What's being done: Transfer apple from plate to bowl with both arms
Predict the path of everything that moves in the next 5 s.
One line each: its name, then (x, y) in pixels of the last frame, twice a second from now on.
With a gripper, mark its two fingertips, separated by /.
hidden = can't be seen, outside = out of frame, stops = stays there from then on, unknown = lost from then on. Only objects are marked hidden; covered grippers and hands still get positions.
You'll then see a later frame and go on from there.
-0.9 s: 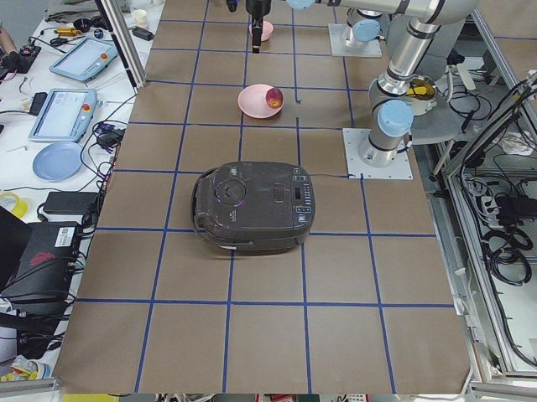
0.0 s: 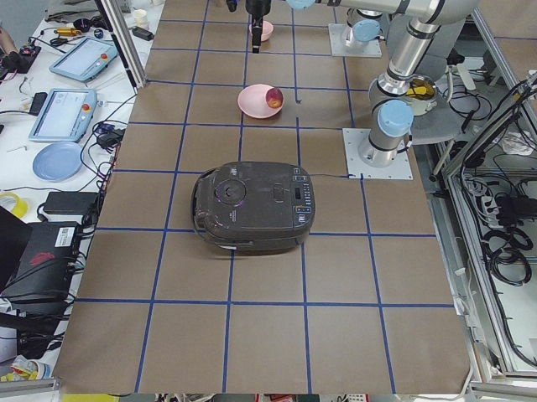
right gripper: (256, 53)/(256, 46) (256, 53)/(256, 46) (256, 53)/(256, 46) (256, 53)/(256, 46) (255, 54)/(255, 47) (254, 55)/(255, 48) (253, 58)/(253, 51) (253, 74)/(253, 66) (256, 90)/(256, 81) (261, 98)/(261, 88) (267, 106)/(267, 95)

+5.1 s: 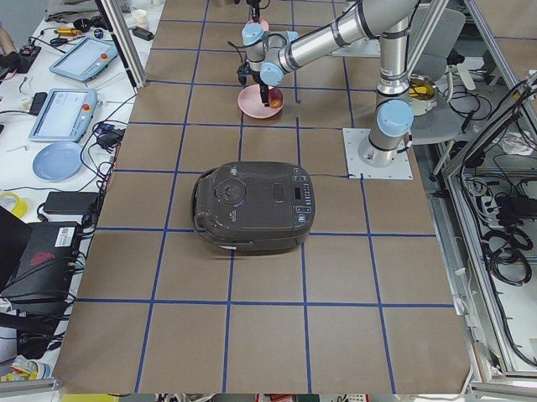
red apple: (274, 98) (274, 98) (268, 90) (261, 80) (257, 72) (261, 67) (264, 61) stops
small pink bowl: (262, 31) hidden hidden hidden (268, 63) stops
right gripper: (267, 106)/(267, 95) (271, 106)/(271, 95) (268, 97)/(267, 88) (263, 88)/(262, 79) (260, 79)/(260, 70) (265, 72)/(263, 64) (269, 66)/(267, 58) (267, 62)/(265, 54) (262, 59)/(261, 52) (257, 56)/(257, 49) (256, 53)/(256, 45)
left gripper: (257, 25)/(256, 21) (258, 36)/(257, 33) (260, 44)/(259, 41) (261, 51)/(260, 48) (263, 56)/(261, 53) outside outside outside outside outside outside

